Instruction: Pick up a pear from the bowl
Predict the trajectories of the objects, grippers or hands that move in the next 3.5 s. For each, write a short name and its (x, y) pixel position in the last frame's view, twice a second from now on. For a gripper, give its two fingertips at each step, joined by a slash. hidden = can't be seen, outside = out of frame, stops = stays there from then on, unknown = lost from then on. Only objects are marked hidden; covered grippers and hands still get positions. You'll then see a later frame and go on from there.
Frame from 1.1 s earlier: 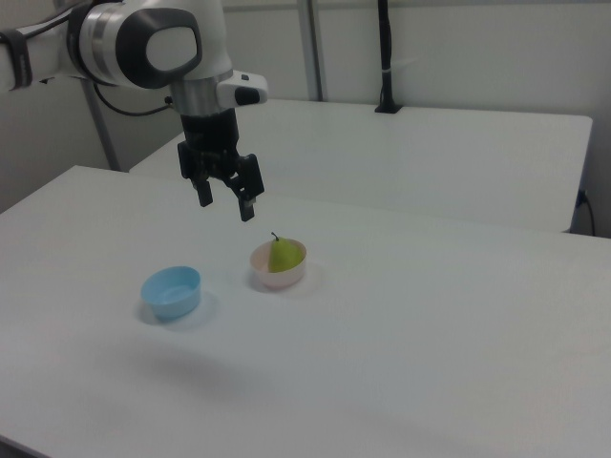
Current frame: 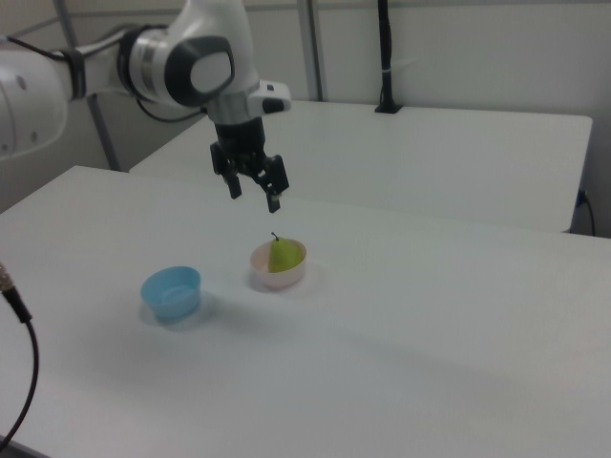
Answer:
green pear: (284, 258) (284, 258) (284, 258) (283, 264) (277, 282) (271, 300) (271, 315) (275, 327)
gripper: (274, 209)/(239, 197) (294, 235)/(264, 223) (295, 261)/(268, 252) (297, 255)/(274, 250) (289, 225)/(264, 220) (278, 284)/(248, 279) (293, 324)/(263, 320) (303, 314)/(260, 310)

